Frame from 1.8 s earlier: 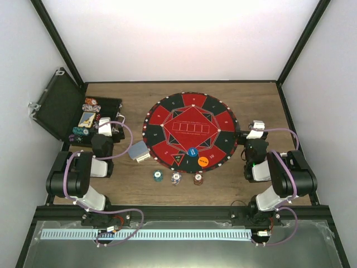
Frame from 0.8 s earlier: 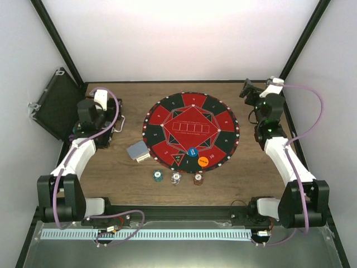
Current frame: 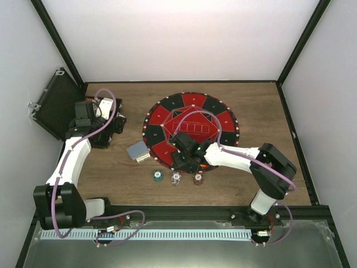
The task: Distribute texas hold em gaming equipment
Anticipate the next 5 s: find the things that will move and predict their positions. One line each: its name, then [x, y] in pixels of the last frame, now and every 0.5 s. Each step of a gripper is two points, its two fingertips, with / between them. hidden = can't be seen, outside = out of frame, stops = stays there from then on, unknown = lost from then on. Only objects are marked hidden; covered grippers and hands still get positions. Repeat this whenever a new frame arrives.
triangular all-in marker: [178, 159] [178, 159] [174, 153] [160, 134] [157, 132] stops
blue small blind button: hidden hidden hidden [192, 152] [192, 152] hidden hidden hidden hidden hidden [183, 117]
robot's right gripper: [173, 159]/[183, 154] [174, 161]/[181, 158] [170, 153]/[175, 150] [161, 136]/[166, 134] [162, 132]/[174, 127] [190, 154]/[203, 149] [188, 155]/[200, 151] [191, 155]/[198, 153] [188, 136]/[192, 135] [189, 116]/[192, 115] [188, 115]/[195, 113]

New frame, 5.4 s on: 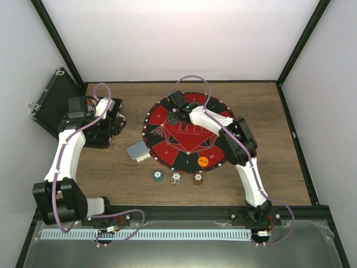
orange big blind button: [203, 161] [203, 161] [203, 161] [203, 161] hidden hidden hidden [215, 156] hidden hidden hidden
robot's left gripper: [109, 116]/[126, 123] [108, 115]/[125, 122] [108, 115]/[125, 122] [108, 115]/[125, 121] [108, 115]/[125, 122] [108, 113]/[125, 120] [107, 112]/[125, 119] [107, 112]/[125, 119] [104, 111]/[122, 117] stops
robot's right gripper: [171, 118]/[183, 114] [179, 119]/[187, 117] [187, 106]/[194, 105] [187, 112]/[198, 109] [193, 156]/[201, 153] [196, 162]/[203, 160] [200, 160]/[207, 158] [209, 153]/[216, 152] [164, 151]/[179, 144] [154, 177]/[166, 165] [155, 181]/[164, 171]

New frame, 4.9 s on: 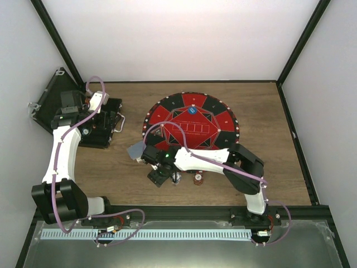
robot's right gripper: [154, 182]/[164, 171] [152, 178]/[161, 170] [153, 178]/[161, 170] [154, 178]/[160, 171] [154, 175]/[160, 168] [156, 137]/[163, 133] [167, 139]/[174, 135] [162, 137]/[168, 133] [161, 137]/[172, 130] [148, 172]/[161, 158] [151, 180]/[162, 168]

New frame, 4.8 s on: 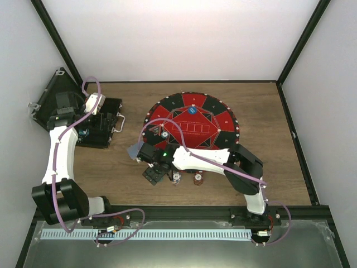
robot's right gripper: [149, 179]/[161, 166] [153, 180]/[161, 171] [154, 178]/[160, 172] [155, 176]/[161, 170] [171, 137]/[179, 133] [200, 105]/[207, 103] [200, 111]/[207, 110] [196, 108]/[210, 106] [164, 131]/[182, 122] [151, 174]/[166, 159] [152, 183]/[162, 171]

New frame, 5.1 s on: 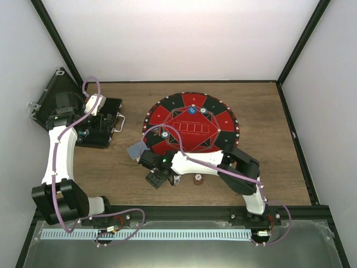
robot's right gripper: [152, 182]/[162, 172] [154, 180]/[161, 173] [154, 180]/[161, 172] [154, 179]/[160, 173] [157, 174]/[163, 167] [189, 152]/[197, 148] [202, 157]/[210, 154] [199, 157]/[211, 154] [177, 158]/[192, 150] [170, 179]/[183, 169] [170, 179]/[181, 171]

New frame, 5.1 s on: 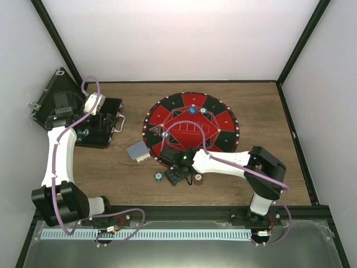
robot's right gripper: [170, 179]/[181, 171] [171, 178]/[178, 172] [171, 176]/[178, 171] [162, 157]/[169, 152] [160, 145]/[167, 141] [158, 144]/[167, 138] [164, 153]/[179, 144] [165, 182]/[179, 170] [169, 182]/[179, 174] [171, 181]/[179, 175] [171, 180]/[178, 175]

